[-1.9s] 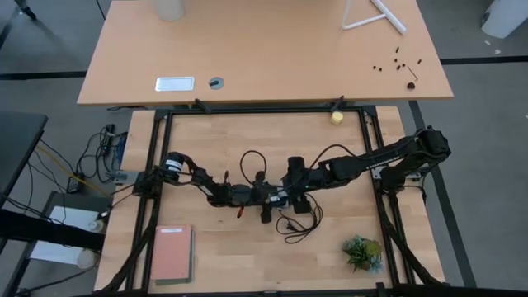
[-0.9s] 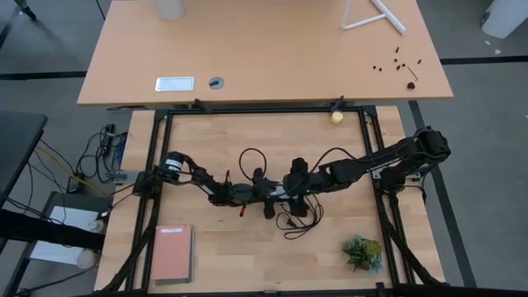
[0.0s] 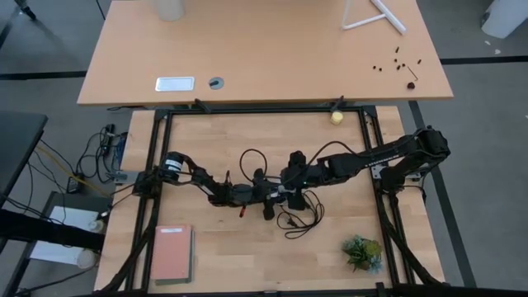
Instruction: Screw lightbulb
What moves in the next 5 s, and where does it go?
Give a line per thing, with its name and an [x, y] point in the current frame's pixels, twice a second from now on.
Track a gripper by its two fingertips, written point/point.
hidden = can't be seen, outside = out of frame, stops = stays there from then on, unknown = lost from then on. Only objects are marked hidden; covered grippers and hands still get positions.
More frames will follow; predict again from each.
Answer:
white lightbulb: [283, 186] [283, 188] [291, 178] [290, 154] [271, 148] [256, 162] [260, 179] [265, 186] [268, 173] [277, 167] [287, 162]
robot's left gripper: [285, 185]/[287, 194] [285, 185]/[287, 194] [284, 185]/[287, 194] [285, 186]/[287, 195] [284, 186]/[287, 196] [281, 183]/[284, 200] [264, 179]/[267, 194] [255, 178]/[258, 192] [261, 170]/[266, 183] [269, 164]/[274, 177] [278, 162]/[282, 176]
robot's right gripper: [279, 194]/[280, 176] [287, 195]/[285, 178] [290, 185]/[293, 170] [294, 159]/[299, 146] [292, 160]/[296, 146] [291, 165]/[295, 151] [291, 175]/[294, 160] [290, 176]/[293, 161] [289, 176]/[292, 161] [289, 170]/[294, 157] [286, 167]/[294, 155]

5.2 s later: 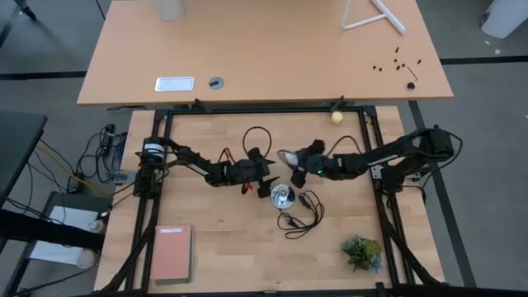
white lightbulb: [291, 160] [292, 160] [293, 160] [294, 160] [293, 157] [291, 154] [292, 152] [291, 154] hidden hidden [296, 183]
robot's left gripper: [277, 162]/[281, 175] [276, 162]/[279, 176] [274, 163]/[278, 177] [273, 163]/[277, 176] [274, 162]/[278, 176] [274, 163]/[278, 176] [273, 163]/[277, 176] [269, 168]/[271, 182] [274, 185]/[272, 199] [281, 186]/[279, 200] [288, 187]/[287, 201]
robot's right gripper: [288, 164]/[296, 152] [291, 161]/[299, 149] [289, 162]/[296, 151] [293, 168]/[301, 155] [285, 163]/[294, 149] [284, 161]/[294, 148] [287, 155]/[294, 146] [287, 159]/[292, 149] [294, 170]/[296, 156] [298, 187]/[299, 173] [298, 199]/[299, 185]

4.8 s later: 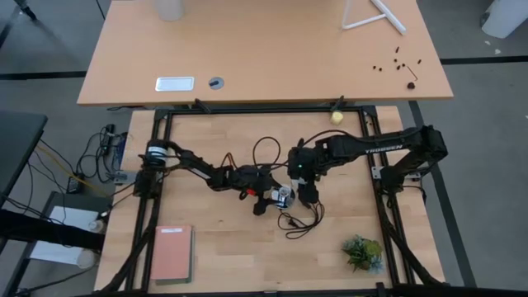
white lightbulb: [296, 181] [295, 185] [295, 188] [295, 188] [295, 182] [295, 177] [294, 179] [290, 183] [285, 187] stops
robot's left gripper: [284, 188]/[282, 202] [289, 189]/[287, 201] [291, 186]/[290, 198] [293, 179]/[294, 191] [293, 179]/[294, 192] [293, 178]/[294, 191] [288, 179]/[289, 195] [289, 179]/[290, 197] [290, 182]/[291, 196] [291, 184]/[291, 194] [291, 186]/[291, 195]
robot's right gripper: [298, 193]/[298, 180] [304, 201]/[305, 188] [301, 207]/[303, 195] [298, 204]/[300, 192] [292, 196]/[295, 184] [293, 188]/[295, 175] [294, 190]/[296, 177] [292, 191]/[294, 178] [288, 195]/[290, 182] [284, 194]/[284, 181] [286, 195]/[281, 182]

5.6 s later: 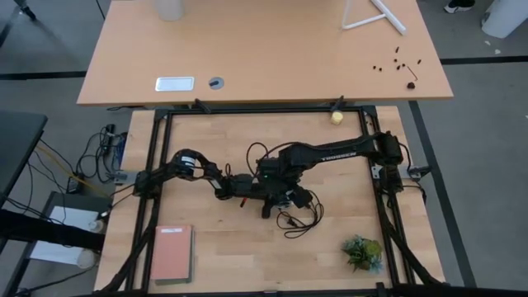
robot's right gripper: [290, 199]/[281, 189] [285, 200]/[277, 189] [280, 196]/[276, 183] [278, 194]/[281, 181] [275, 190]/[284, 181] [274, 187]/[287, 182] [273, 188]/[287, 181] [272, 188]/[286, 175] [270, 186]/[283, 172] [267, 179]/[279, 163] [283, 192]/[279, 170]

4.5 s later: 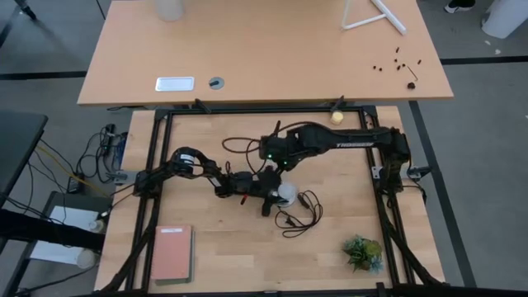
robot's right gripper: [267, 179]/[279, 163] [283, 192]/[279, 170] [290, 197]/[282, 177] [293, 199]/[278, 181] [293, 197]/[276, 182] [291, 196]/[275, 183] [287, 197]/[275, 186] [285, 195]/[276, 183] [287, 193]/[278, 181] [288, 196]/[279, 185] [287, 198]/[282, 186]

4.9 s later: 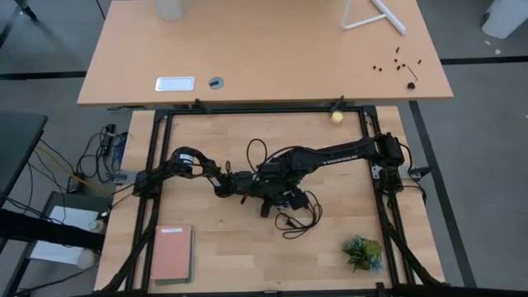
robot's right gripper: [288, 198]/[282, 186] [284, 200]/[282, 187] [277, 201]/[283, 189] [279, 200]/[289, 191] [279, 199]/[292, 193] [277, 198]/[291, 188] [278, 195]/[292, 180] [283, 197]/[284, 177] [281, 199]/[272, 180] [283, 200]/[272, 181] [285, 197]/[272, 180]

